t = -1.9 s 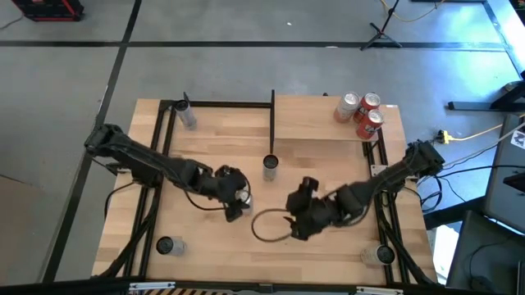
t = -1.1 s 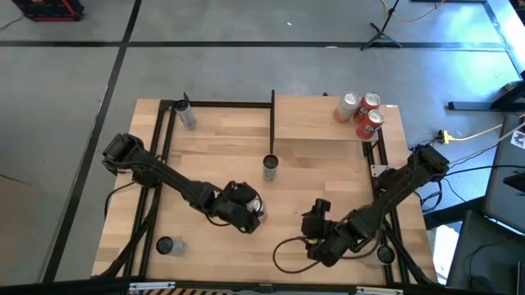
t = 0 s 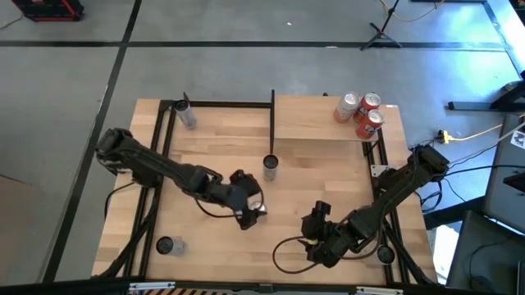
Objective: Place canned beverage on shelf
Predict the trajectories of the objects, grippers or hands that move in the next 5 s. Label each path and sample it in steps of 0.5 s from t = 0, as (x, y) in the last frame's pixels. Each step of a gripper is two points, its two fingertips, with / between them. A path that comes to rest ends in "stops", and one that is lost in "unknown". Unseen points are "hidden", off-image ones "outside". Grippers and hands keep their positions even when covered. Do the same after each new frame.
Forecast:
silver beverage can: (258, 210) (258, 211) (259, 212) (259, 212) (260, 212) (261, 211) (262, 211) (262, 216) (262, 216) (263, 221) (263, 222)
robot's left gripper: (259, 192)/(265, 212) (222, 180)/(226, 200) (235, 186)/(238, 204) (244, 189)/(247, 206) (248, 206)/(245, 224) (247, 185)/(250, 203) (254, 185)/(258, 201) (251, 206)/(250, 223) (252, 186)/(255, 203) (251, 206)/(251, 223) (243, 203)/(242, 221)
robot's right gripper: (298, 239)/(303, 220) (283, 228)/(290, 211) (268, 225)/(276, 210) (265, 220)/(274, 206) (272, 215)/(281, 200) (266, 225)/(274, 209) (266, 220)/(275, 205) (278, 217)/(286, 201) (268, 225)/(276, 210) (280, 218)/(289, 203) (269, 228)/(276, 211)

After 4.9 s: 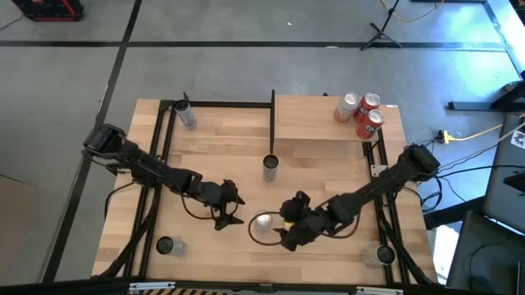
silver beverage can: (263, 222) (263, 221) (263, 221) (276, 210) (290, 198) (335, 159) (323, 174) (311, 190) (307, 195) (306, 197) (306, 199)
robot's left gripper: (245, 205)/(244, 222) (243, 202)/(243, 220) (244, 202)/(243, 220) (244, 205)/(242, 222) (242, 209)/(240, 226) (247, 204)/(249, 217) (259, 190)/(263, 203) (268, 183)/(269, 200) stops
robot's right gripper: (273, 228)/(280, 211) (259, 226)/(267, 210) (257, 227)/(265, 211) (260, 222)/(266, 209) (285, 201)/(291, 188) (331, 162)/(337, 148) (335, 161)/(339, 147) (309, 194)/(311, 181) (304, 203)/(304, 189) stops

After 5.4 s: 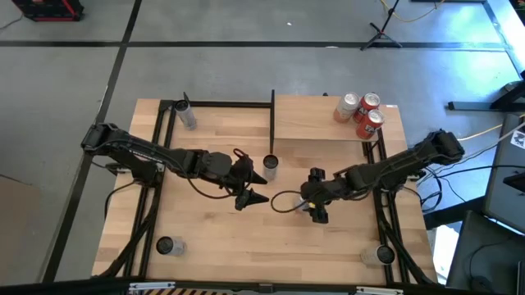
silver beverage can: (305, 201) (309, 192) (322, 166) (341, 132) (346, 127) (348, 125) stops
robot's right gripper: (303, 210)/(303, 191) (304, 206)/(304, 191) (325, 167)/(327, 152) (342, 139)/(346, 125) (345, 132)/(350, 119) (346, 129)/(352, 116) (345, 128)/(350, 116) (344, 129)/(349, 116) (344, 130)/(351, 114) (346, 128)/(353, 112) (349, 123)/(356, 106)

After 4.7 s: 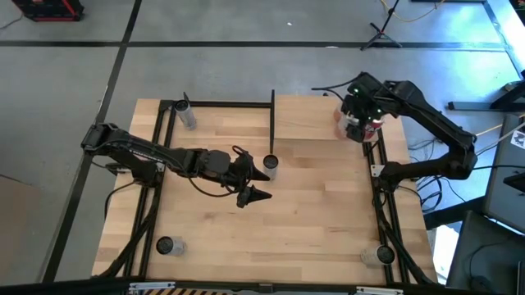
robot's left gripper: (270, 180)/(271, 195) (270, 180)/(271, 195) (270, 179)/(272, 194) (270, 175)/(273, 191) (270, 175)/(273, 190) (271, 173)/(272, 189) (244, 158)/(250, 174) (242, 149)/(245, 168) (245, 152)/(248, 169) (254, 144)/(258, 161) (257, 167)/(258, 184)
robot's right gripper: (347, 129)/(353, 112) (349, 120)/(356, 103) (343, 106)/(354, 90) (338, 102)/(349, 86) (341, 102)/(352, 87) (328, 118)/(338, 103) (305, 161)/(307, 143) (299, 183)/(305, 168) (292, 188)/(300, 174) (283, 181)/(294, 169) (281, 165)/(294, 155)

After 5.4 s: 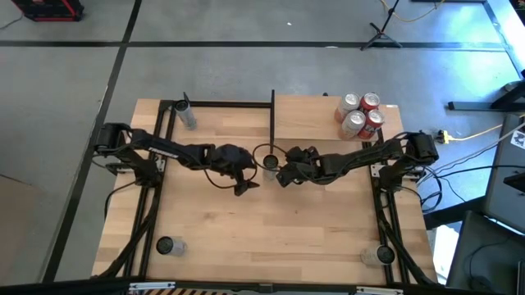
gray cylinder with black top: (270, 167) (268, 168) (266, 169) (265, 169) (264, 170) (262, 173) (262, 174) (261, 176) (258, 184) (258, 191) (258, 191)
robot's left gripper: (257, 169)/(259, 185) (258, 166)/(260, 182) (255, 158)/(259, 174) (252, 160)/(256, 175) (253, 159)/(258, 175) (249, 154)/(255, 169) (242, 157)/(249, 173) (248, 166)/(254, 182) (244, 163)/(251, 179) (245, 166)/(251, 182) (247, 174)/(249, 191)
robot's right gripper: (280, 166)/(293, 156) (275, 164)/(288, 155) (273, 171)/(285, 161) (277, 177)/(288, 165) (269, 163)/(281, 153) (268, 179)/(279, 166) (276, 180)/(285, 166) (265, 166)/(277, 155) (266, 181)/(276, 169) (268, 187)/(277, 174) (266, 202)/(273, 187)

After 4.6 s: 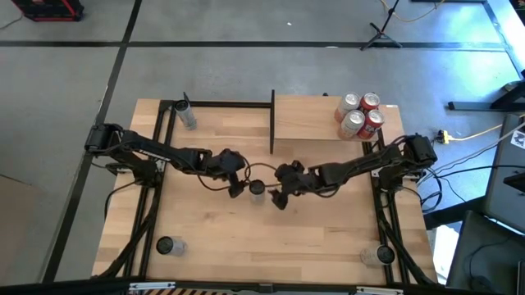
robot's left gripper: (244, 168)/(250, 184) (248, 174)/(250, 191) (251, 191)/(251, 210) (251, 181)/(253, 199) (255, 195)/(254, 213) (253, 199)/(251, 217) (252, 198)/(251, 216) (253, 198)/(251, 216) (252, 196)/(250, 215) (242, 192)/(242, 210) (242, 191)/(242, 209)
robot's right gripper: (268, 193)/(277, 180) (262, 201)/(268, 186) (271, 194)/(278, 179) (269, 203)/(276, 187) (270, 195)/(278, 180) (266, 190)/(274, 174) (267, 192)/(274, 177) (268, 194)/(276, 178) (271, 198)/(277, 182) (262, 199)/(267, 181) (255, 196)/(260, 179)

